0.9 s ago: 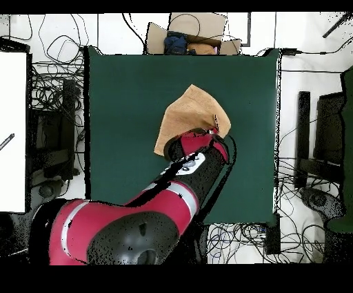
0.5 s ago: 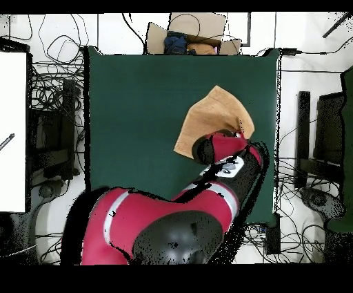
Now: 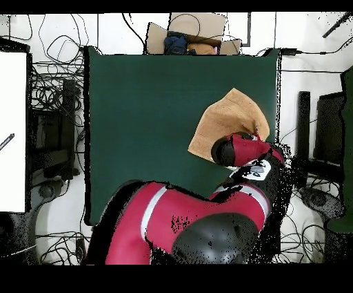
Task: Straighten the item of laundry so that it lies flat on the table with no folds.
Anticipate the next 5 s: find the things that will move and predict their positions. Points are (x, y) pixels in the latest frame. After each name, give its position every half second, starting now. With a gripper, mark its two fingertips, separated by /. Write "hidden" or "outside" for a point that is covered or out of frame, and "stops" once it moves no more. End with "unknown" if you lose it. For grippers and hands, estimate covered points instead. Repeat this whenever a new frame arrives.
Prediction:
tan towel: (229, 130) (231, 131) (231, 131) (230, 130) (229, 130) (223, 127) (209, 121) (194, 118) (178, 119) (170, 121) (169, 122)
gripper: (253, 136)/(253, 136) (253, 134)/(253, 134) (252, 134)/(252, 134) (252, 133)/(252, 133) (250, 132)/(250, 132) (244, 128)/(244, 128) (227, 119)/(227, 119) (214, 117)/(214, 117) (195, 116)/(195, 116) (190, 125)/(190, 125) (188, 131)/(188, 131)

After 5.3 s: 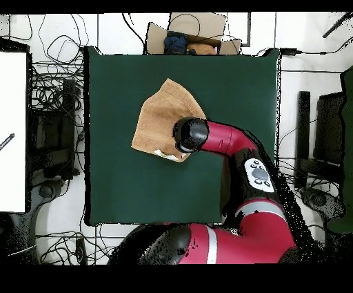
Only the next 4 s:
gripper: (187, 132)/(187, 132) (190, 134)/(190, 134) (193, 130)/(193, 130) (197, 126)/(197, 126) (203, 119)/(203, 119) (209, 119)/(217, 121) (211, 117)/(223, 120) (212, 114)/(223, 117) (219, 112)/(229, 115)

